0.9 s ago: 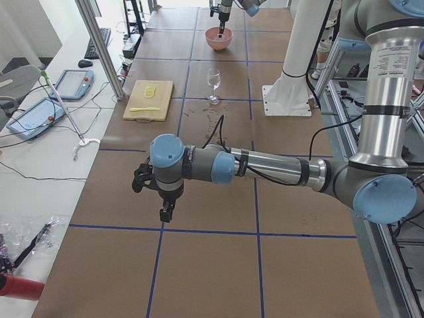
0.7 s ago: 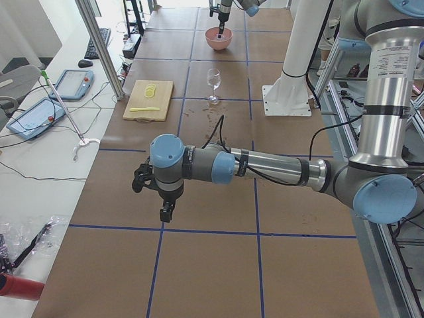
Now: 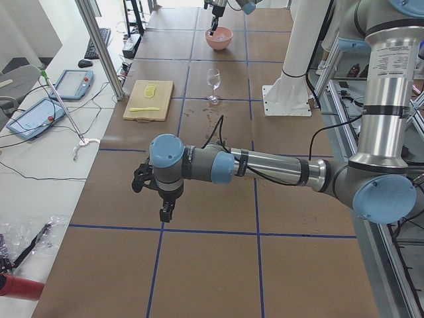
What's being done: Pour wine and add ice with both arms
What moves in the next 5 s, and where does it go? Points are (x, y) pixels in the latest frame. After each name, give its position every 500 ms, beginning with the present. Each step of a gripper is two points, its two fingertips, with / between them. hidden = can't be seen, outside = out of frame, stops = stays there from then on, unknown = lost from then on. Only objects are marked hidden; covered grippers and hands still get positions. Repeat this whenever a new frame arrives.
ice cube: (211, 34) (206, 43) (210, 54) (212, 63) (214, 69) (214, 76) (214, 83) stops
robot's right gripper: (211, 37)/(211, 36) (202, 46)/(203, 45) (209, 57)/(210, 55) (212, 65)/(213, 63) (213, 71)/(214, 69) (214, 73)/(216, 65) (206, 61)/(208, 52) (194, 32)/(193, 24) (202, 11)/(199, 4) (217, 5)/outside (219, 10)/(218, 4)

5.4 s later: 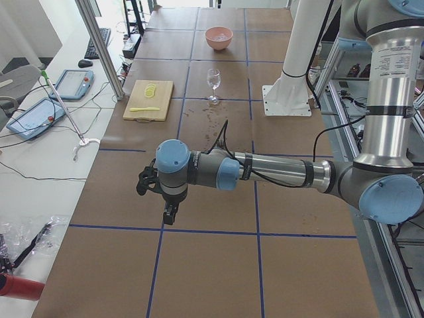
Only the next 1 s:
robot's left gripper: (172, 220)/(180, 197) (176, 224)/(184, 201) (181, 228)/(188, 204)

